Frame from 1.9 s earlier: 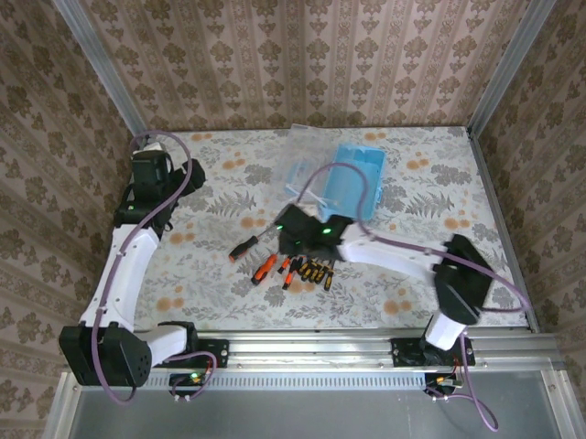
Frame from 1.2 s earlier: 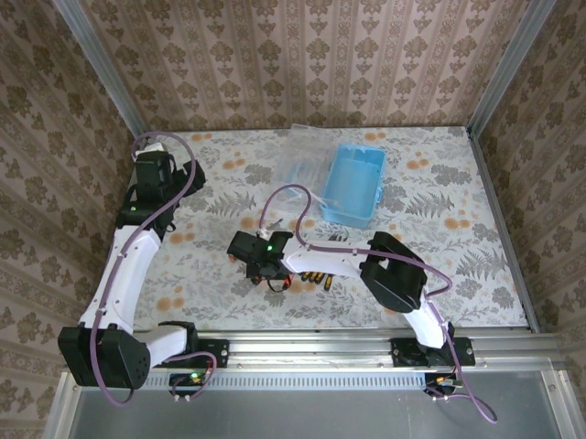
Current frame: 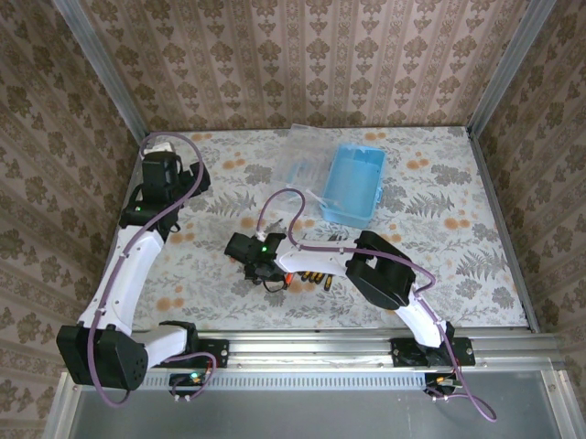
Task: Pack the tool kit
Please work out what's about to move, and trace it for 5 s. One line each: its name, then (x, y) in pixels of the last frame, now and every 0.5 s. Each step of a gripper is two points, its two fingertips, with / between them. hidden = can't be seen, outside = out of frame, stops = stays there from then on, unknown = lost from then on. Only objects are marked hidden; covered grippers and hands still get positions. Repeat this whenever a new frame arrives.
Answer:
large orange-handled screwdriver: (270, 262) hidden hidden hidden hidden hidden hidden hidden hidden (357, 189) (353, 188)
robot's left gripper: (167, 181)/(198, 171) (168, 181)/(200, 171) (169, 181)/(201, 171) (171, 180)/(202, 171) (175, 180)/(206, 172) (188, 180)/(218, 174) (212, 182)/(241, 178) stops
robot's right gripper: (256, 270)/(270, 271) (257, 269)/(267, 270) (265, 269)/(273, 270) (265, 265)/(273, 266) (268, 259)/(276, 259) (295, 214)/(303, 215) (367, 179)/(375, 182) (355, 194)/(362, 196) (352, 194)/(359, 197) (350, 194)/(361, 197) (354, 186)/(367, 191)

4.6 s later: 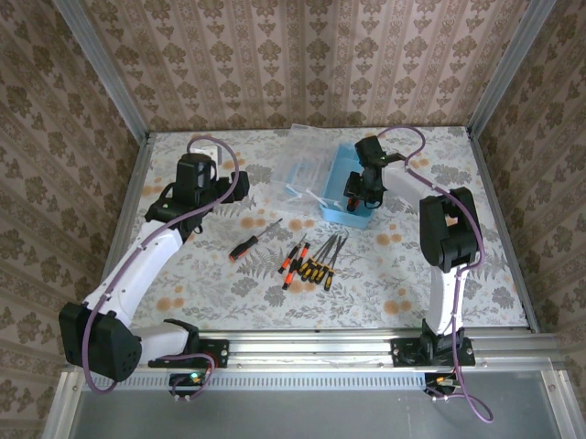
large black-and-orange screwdriver: (253, 241) (253, 241) (253, 241) (253, 241) (256, 243) (259, 245) (258, 245) (256, 244) (258, 246) (256, 236) (268, 212)
robot's left gripper: (211, 180)/(241, 178) (208, 183)/(239, 179) (224, 226)/(251, 217) (235, 239)/(260, 231) (242, 244)/(267, 237) (246, 248)/(269, 240) (185, 228)/(214, 213) (181, 236)/(210, 220) (183, 238)/(211, 222) (181, 231)/(210, 215) (184, 218)/(213, 203)
robot's right gripper: (350, 194)/(361, 197) (355, 178)/(369, 183) (325, 220)/(346, 221) (283, 265)/(305, 261) (279, 262)/(300, 260) (284, 256)/(300, 255) (253, 240)/(280, 241) (247, 247)/(273, 248) (260, 254)/(272, 254) (256, 251)/(266, 250) (259, 238)/(269, 237)

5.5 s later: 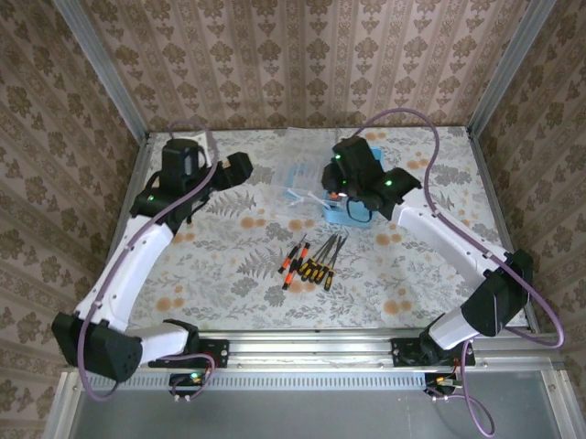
large black-and-orange screwdriver: (335, 166) (357, 180) (365, 186) (363, 189) stops
yellow-and-black handled file: (332, 265) (332, 265) (332, 265) (332, 265) (332, 265) (332, 265) (332, 265) (332, 265) (336, 266) (340, 265) (346, 261)
robot's left gripper: (217, 172)/(246, 163) (261, 179)/(289, 179) (250, 183)/(281, 184) (249, 182)/(280, 184) (248, 182)/(279, 183) (241, 182)/(273, 182) stops
robot's right gripper: (328, 176)/(337, 178) (363, 188)/(371, 190) (359, 188)/(368, 190) (358, 191)/(369, 194) (361, 176)/(375, 180) (346, 254)/(360, 255) (326, 278)/(339, 279) (326, 280)/(337, 281) (333, 278)/(341, 278) (340, 274)/(346, 275) (344, 270)/(350, 270)

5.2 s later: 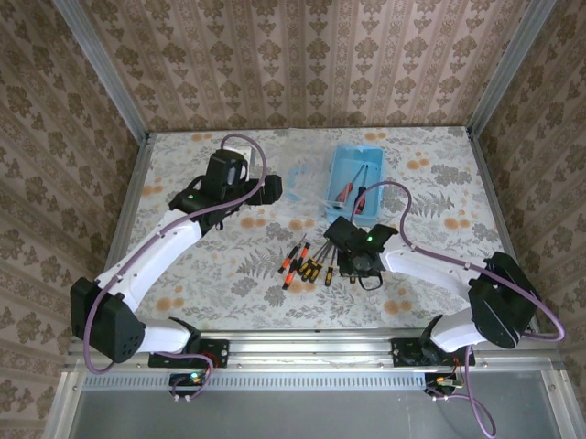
yellow-and-black handled file: (350, 259) (345, 209) (339, 174) (326, 169) stops
yellow-and-black handled file: (331, 262) (331, 262) (331, 262) (331, 262) (331, 262) (332, 262) (333, 262) (334, 262) (336, 262) (339, 261) (344, 252)
robot's left gripper: (242, 183)/(275, 184) (229, 179)/(262, 177) (217, 176)/(249, 170) (218, 177)/(249, 170) (220, 177)/(250, 170) (244, 183)/(274, 180) (246, 184)/(277, 182) (245, 184)/(276, 182) (245, 184)/(277, 182) (265, 191)/(294, 191) (262, 189)/(292, 190)
robot's right gripper: (349, 267)/(356, 268) (345, 218)/(351, 219) (336, 181)/(342, 183) (322, 175)/(328, 178) (323, 172)/(332, 175) (331, 258)/(344, 258) (326, 272)/(341, 272) (327, 273)/(339, 273) (335, 272)/(342, 271) (337, 273)/(343, 273) (342, 264)/(348, 264)

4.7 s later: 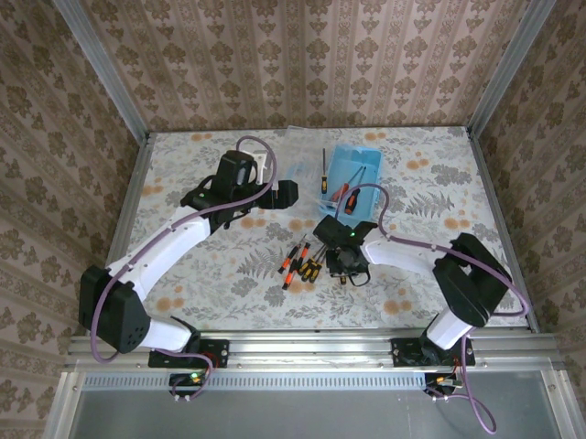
yellow-and-black handled file: (340, 261) (346, 247) (340, 175) (331, 170) (328, 170) stops
yellow-and-black handled file: (321, 260) (321, 260) (321, 260) (321, 260) (321, 260) (321, 260) (321, 260) (321, 260) (322, 260) (330, 262) (344, 263)
robot's left gripper: (264, 190)/(294, 191) (254, 185)/(284, 185) (225, 175)/(255, 170) (220, 176)/(251, 169) (221, 177)/(251, 169) (221, 176)/(251, 168) (241, 181)/(270, 175) (250, 185)/(280, 182) (251, 186)/(281, 183) (252, 187)/(282, 184) (253, 189)/(283, 187)
robot's right gripper: (339, 270)/(345, 269) (345, 257)/(350, 256) (336, 183)/(342, 183) (329, 177)/(334, 177) (321, 178)/(330, 180) (320, 179)/(327, 181) (335, 201)/(351, 205) (318, 264)/(339, 264) (311, 271)/(331, 270) (327, 273)/(346, 273) (339, 272)/(356, 272)

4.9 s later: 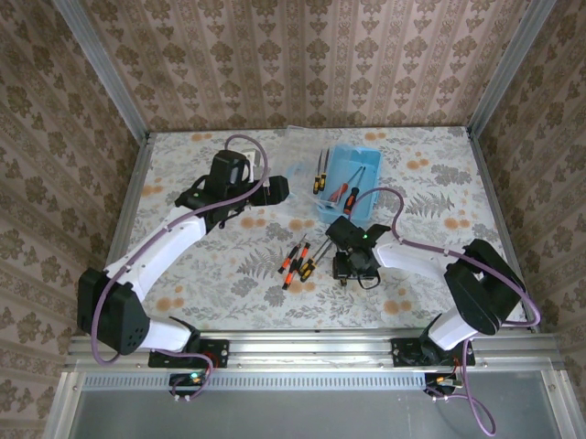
yellow-and-black handled file: (342, 262) (349, 264) (355, 266) (360, 249) (331, 187) (331, 181) (330, 176) stops
robot's left gripper: (254, 189)/(284, 187) (253, 189)/(283, 187) (252, 189)/(283, 187) (251, 190)/(282, 188) (212, 178)/(242, 170) (206, 178)/(237, 168) (209, 178)/(239, 169) (211, 179)/(240, 169) (211, 179)/(240, 169) (223, 182)/(250, 171) (224, 183)/(251, 172)
robot's right gripper: (341, 273)/(358, 273) (341, 275)/(349, 275) (356, 279)/(361, 279) (360, 262)/(365, 262) (332, 198)/(336, 199) (328, 180)/(333, 181) (325, 176)/(334, 178) (333, 208)/(348, 210) (331, 235)/(347, 236) (310, 261)/(329, 263) (302, 265)/(320, 267)

